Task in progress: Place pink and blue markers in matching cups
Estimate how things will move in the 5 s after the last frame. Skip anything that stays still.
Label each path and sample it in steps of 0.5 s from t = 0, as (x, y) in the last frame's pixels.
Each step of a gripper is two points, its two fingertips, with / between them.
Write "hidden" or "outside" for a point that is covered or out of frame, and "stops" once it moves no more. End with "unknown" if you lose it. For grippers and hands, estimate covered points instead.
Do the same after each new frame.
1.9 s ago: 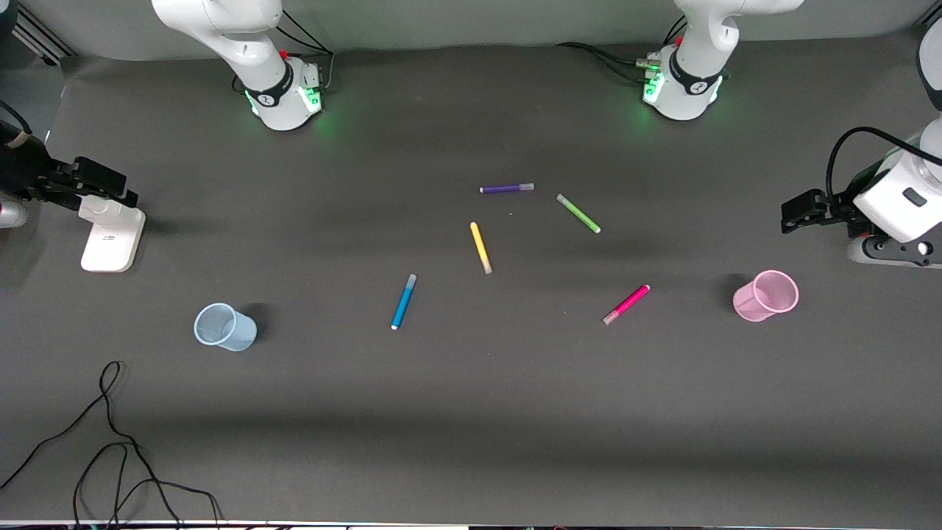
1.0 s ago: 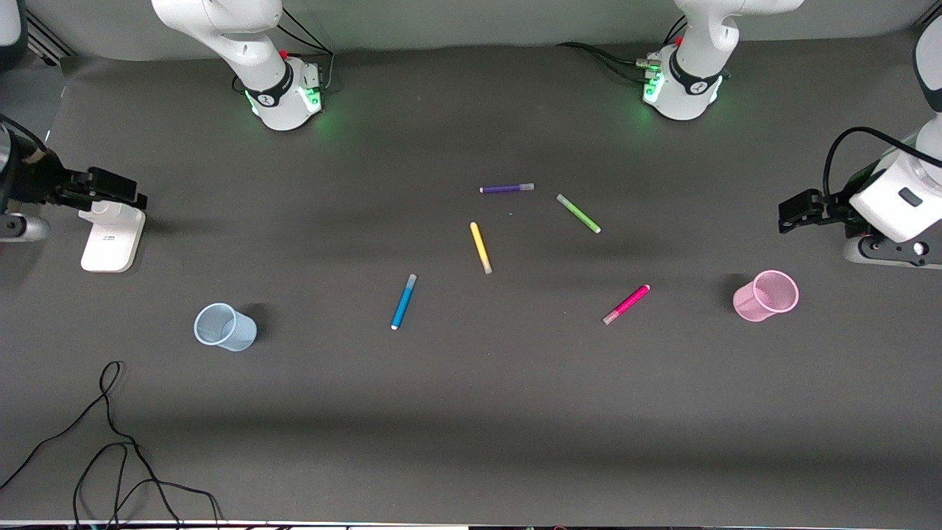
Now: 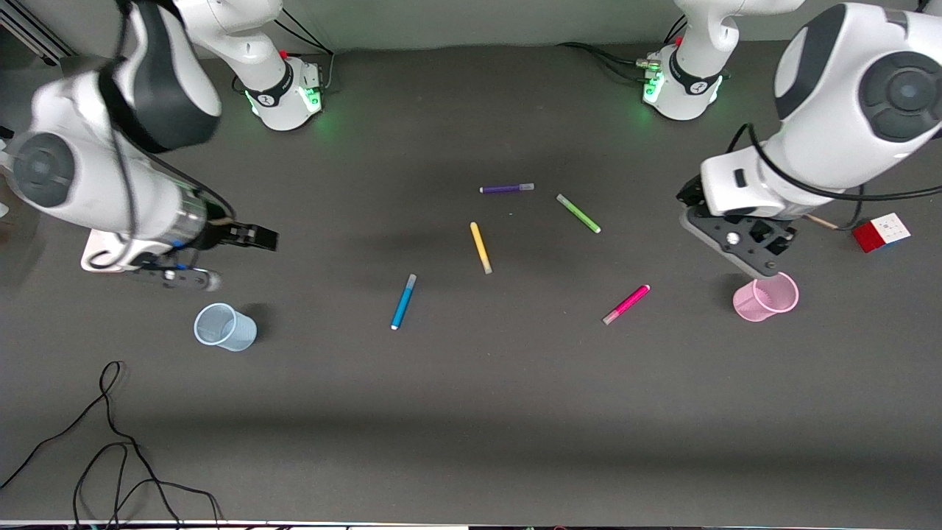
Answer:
blue marker: (403, 302) (403, 302) (403, 302) (403, 302) (403, 302) (403, 302) (404, 302) (404, 306) (388, 308) (376, 307) (372, 296)
pink marker: (627, 305) (627, 305) (627, 305) (627, 305) (627, 305) (627, 305) (635, 305) (686, 303) (786, 266) (842, 240) (816, 235)
robot's left gripper: (687, 216)/(736, 250) (679, 223)/(723, 259) (647, 252)/(684, 283) (624, 266)/(654, 294) (616, 277)/(644, 304) (622, 287)/(636, 300) (635, 292)/(641, 297) (689, 281)/(698, 284) (822, 242)/(834, 243) (836, 218)/(847, 219) (812, 218)/(822, 218)
robot's right gripper: (226, 239)/(273, 245) (298, 259)/(334, 272) (364, 270)/(396, 288) (394, 278)/(423, 296) (398, 277)/(427, 295) (400, 278)/(428, 295) (404, 282)/(428, 296) (414, 291)/(421, 295) (404, 295)/(407, 297) (379, 296)/(383, 298) (364, 293)/(385, 307)

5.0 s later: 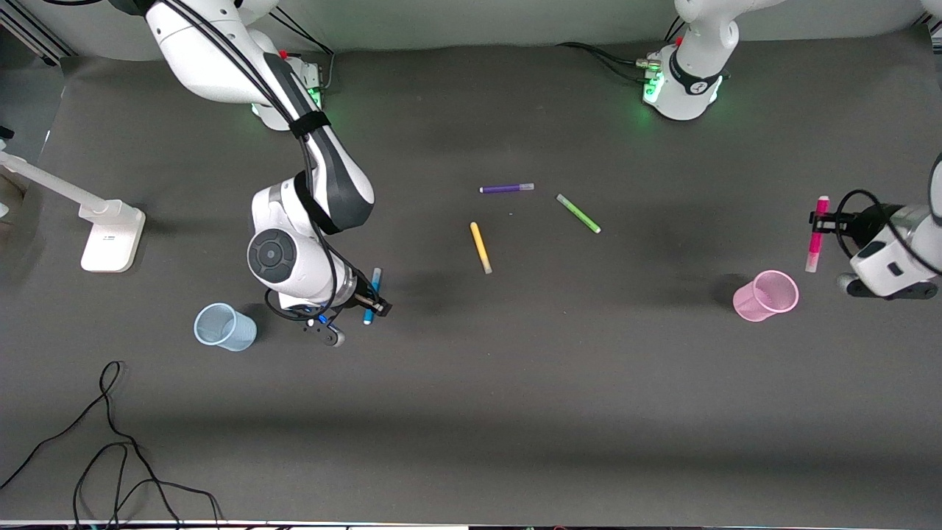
blue marker: (372, 296) (360, 298) (359, 296) (360, 296) (362, 297) (331, 305) (286, 305) (244, 296) (202, 286) (205, 291) (210, 297)
pink marker: (817, 234) (798, 248) (785, 260) (779, 268) (771, 283) (767, 290) stops
robot's left gripper: (813, 217)/(822, 218) (798, 229)/(807, 229) (783, 245)/(792, 245) (778, 254)/(786, 254) (770, 261)/(790, 261) (765, 269)/(811, 270) (789, 268)/(841, 270) (810, 237)/(872, 240) (800, 229)/(861, 231) (791, 220)/(853, 223) (787, 214)/(848, 218)
robot's right gripper: (364, 294)/(384, 307) (359, 287)/(392, 300) (347, 274)/(380, 280) (359, 272)/(378, 275) (365, 272)/(371, 273) (353, 277)/(359, 278) (253, 265)/(259, 268) (188, 245)/(191, 247) (198, 252)/(199, 255) (205, 261)/(205, 264) (210, 268)/(210, 271)

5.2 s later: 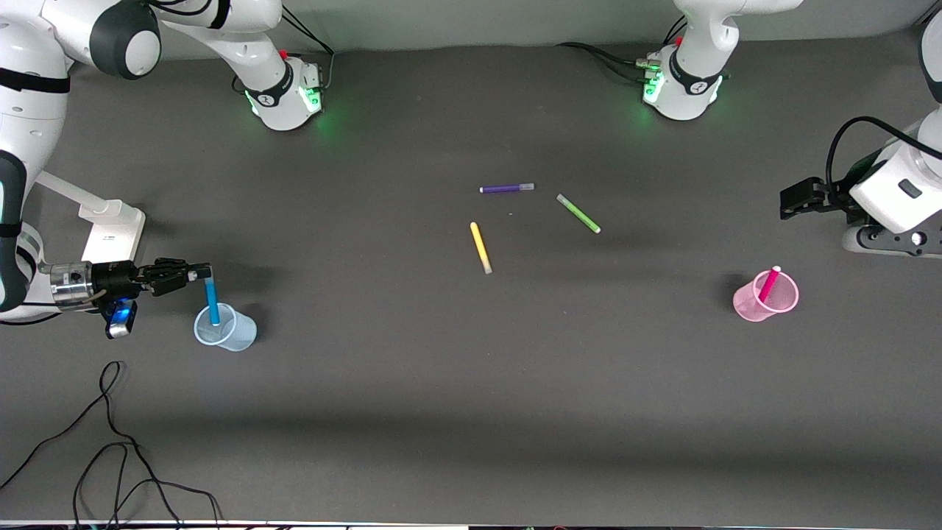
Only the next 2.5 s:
blue marker: (212, 299) (218, 312) (222, 322) stops
robot's right gripper: (211, 268)/(211, 271) (210, 274)/(209, 283) (178, 281)/(182, 294) (123, 274)/(158, 271) (70, 256)/(122, 249) (47, 240)/(104, 233)

